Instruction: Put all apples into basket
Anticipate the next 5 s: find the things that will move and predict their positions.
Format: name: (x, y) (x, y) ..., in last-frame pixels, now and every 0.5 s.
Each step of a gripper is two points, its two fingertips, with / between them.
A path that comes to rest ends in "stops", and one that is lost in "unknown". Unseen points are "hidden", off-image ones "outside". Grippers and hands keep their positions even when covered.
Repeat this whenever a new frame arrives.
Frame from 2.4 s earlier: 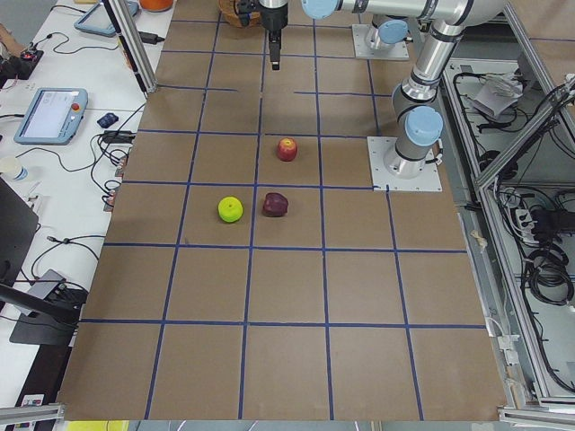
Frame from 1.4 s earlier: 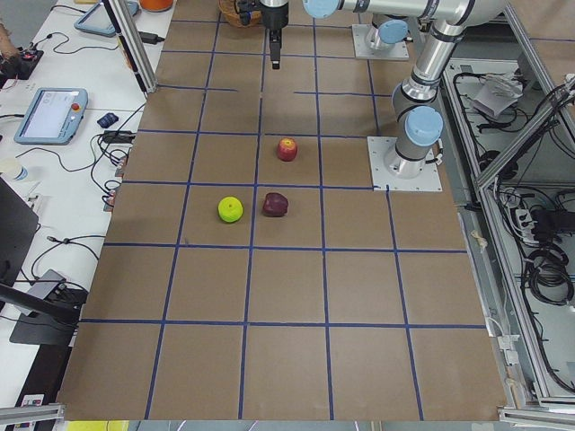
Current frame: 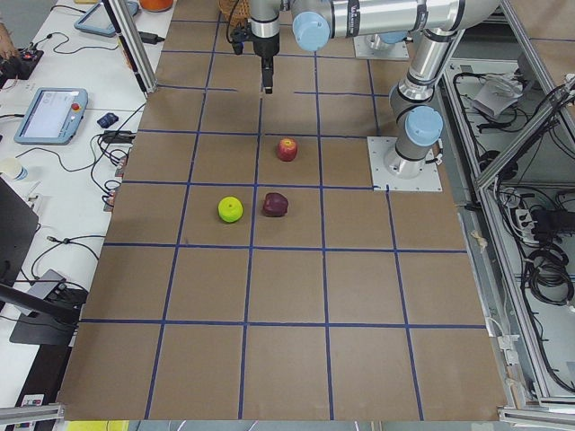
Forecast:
red-yellow apple: (287, 149) (287, 149) (287, 149) (287, 149) (287, 149) (287, 149) (287, 149) (287, 149) (287, 149) (284, 142) (274, 122)
robot's left gripper: (267, 99)/(266, 81) (262, 111)/(260, 93) (267, 125)/(265, 107) (280, 150)/(277, 133) (285, 153)/(283, 136) (286, 153)/(283, 136) (287, 152)/(284, 135) (290, 154)/(287, 136) (292, 154)/(289, 137) (290, 156)/(287, 139) (278, 149)/(275, 136)

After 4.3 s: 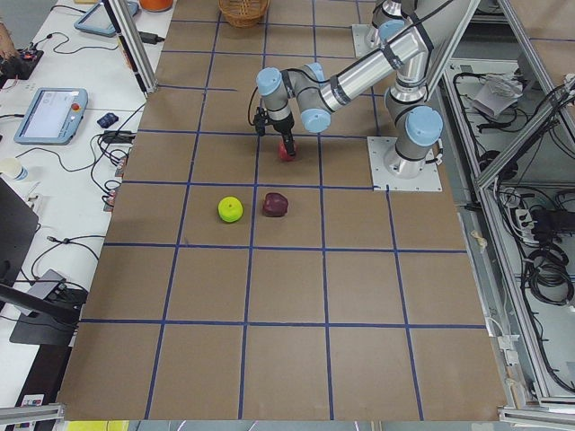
red-yellow apple: (287, 149) (277, 129) (268, 108) (259, 88) (254, 85) stops
robot's left gripper: (293, 156)/(290, 139) (282, 154)/(279, 141) (269, 123)/(265, 108) (262, 92)/(257, 78) (258, 85)/(253, 70) (243, 85)/(241, 67) (243, 120)/(244, 101) (263, 181)/(265, 159) (272, 201)/(276, 180) (272, 211)/(276, 190) (276, 213)/(279, 191)
robot's right gripper: outside outside outside outside outside (262, 0)/outside (253, 28)/(260, 18) (249, 59)/(258, 49) (251, 77)/(259, 66) (250, 84)/(258, 73) (246, 84)/(254, 73)

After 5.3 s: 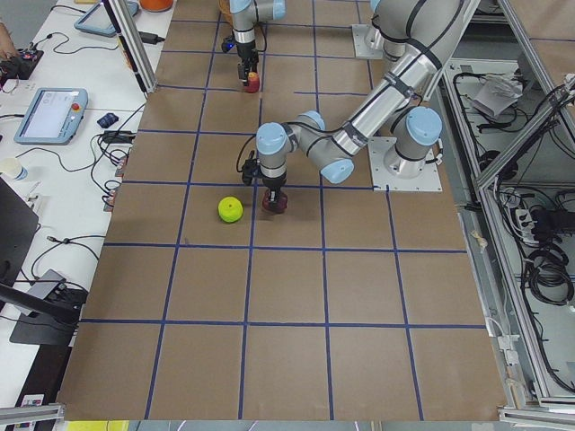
red-yellow apple: (252, 83) (253, 56) (254, 30) hidden hidden hidden hidden hidden hidden hidden hidden
dark red apple: (275, 205) (269, 165) (262, 126) (258, 103) (255, 94) (254, 88) (255, 89) hidden hidden (252, 90) (252, 90)
robot's left gripper: (275, 208)/(277, 191) (267, 162)/(266, 146) (265, 129)/(262, 114) (261, 105)/(257, 91) (256, 96)/(253, 83) (257, 95)/(254, 82) (256, 95)/(252, 81) (249, 99)/(244, 82) (238, 141)/(242, 123) (229, 184)/(235, 162) (223, 203)/(229, 181)
robot's right gripper: (248, 87)/(256, 77) (249, 89)/(256, 80) (253, 55)/(259, 46) (255, 7)/outside outside outside outside outside outside (252, 28)/(256, 18) (251, 63)/(252, 52)

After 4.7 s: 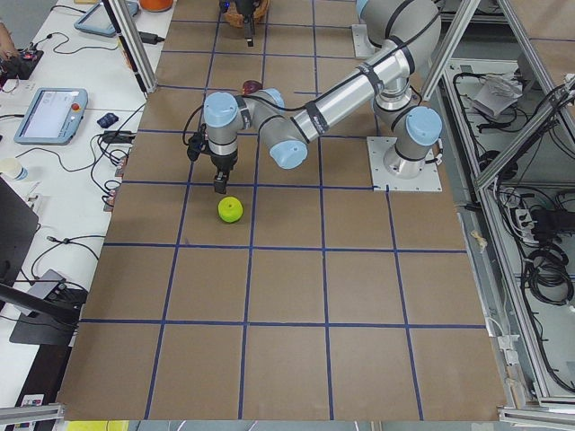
dark red apple: (252, 90) (252, 90) (252, 90) (252, 90) (252, 90) (253, 48) (254, 5) hidden hidden hidden hidden
green apple: (230, 209) (230, 209) (231, 209) (232, 209) (233, 209) (234, 162) (236, 113) (242, 103) (248, 93) (252, 86) (252, 86)
robot's left gripper: (224, 192)/(230, 170) (224, 218)/(230, 195) (226, 220)/(230, 197) (228, 218)/(231, 195) (231, 220)/(234, 197) (234, 197)/(235, 176) (236, 121)/(235, 102) (248, 97)/(245, 82) (254, 94)/(250, 79) (234, 92)/(233, 75) (234, 79)/(235, 60)
robot's right gripper: (252, 46)/(254, 35) (252, 76)/(252, 64) (255, 91)/(255, 79) (255, 97)/(256, 85) (252, 97)/(253, 86) (250, 65)/(253, 55) (254, 11)/(257, 1) outside (251, 0)/outside outside outside

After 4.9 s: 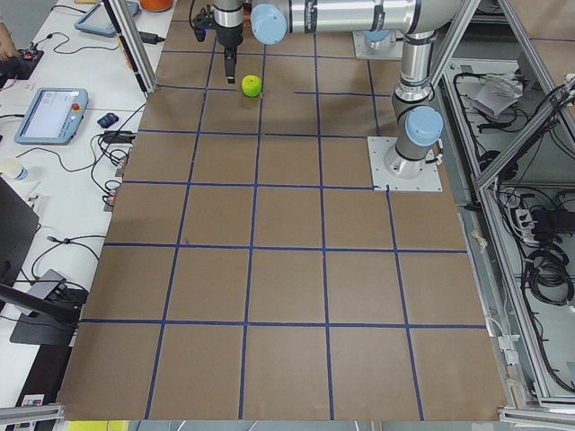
green apple: (252, 86) (252, 86) (252, 86) (252, 86) (251, 86) (250, 86) (249, 85) (248, 50) (246, 15) hidden hidden
robot's left gripper: (231, 85)/(232, 66) (242, 81)/(242, 61) (253, 70)/(254, 51) (262, 68)/(261, 50) (265, 62)/(264, 43) (268, 63)/(267, 43) (278, 66)/(276, 47) (283, 59)/(282, 41) (271, 61)/(272, 44) (271, 60)/(272, 44) (269, 57)/(270, 39)
robot's right gripper: outside (248, 5)/outside (249, 45)/(257, 34) (243, 74)/(254, 64) (246, 86)/(257, 75) (250, 95)/(259, 83) (248, 98)/(257, 88) (245, 71)/(254, 61) (246, 25)/(254, 14) (250, 0)/outside (246, 5)/outside

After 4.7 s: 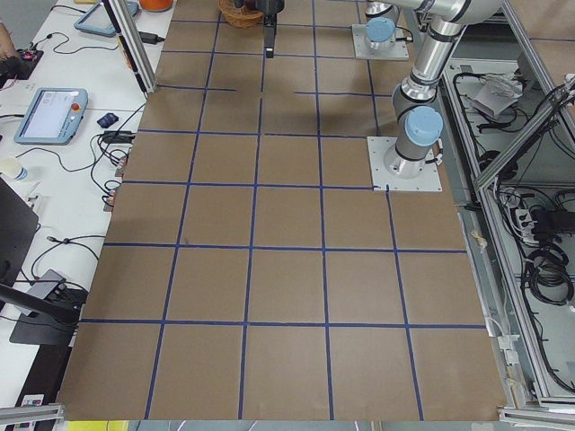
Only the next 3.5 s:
robot's right gripper: outside (246, 9)/outside (246, 9)/outside outside outside outside outside outside

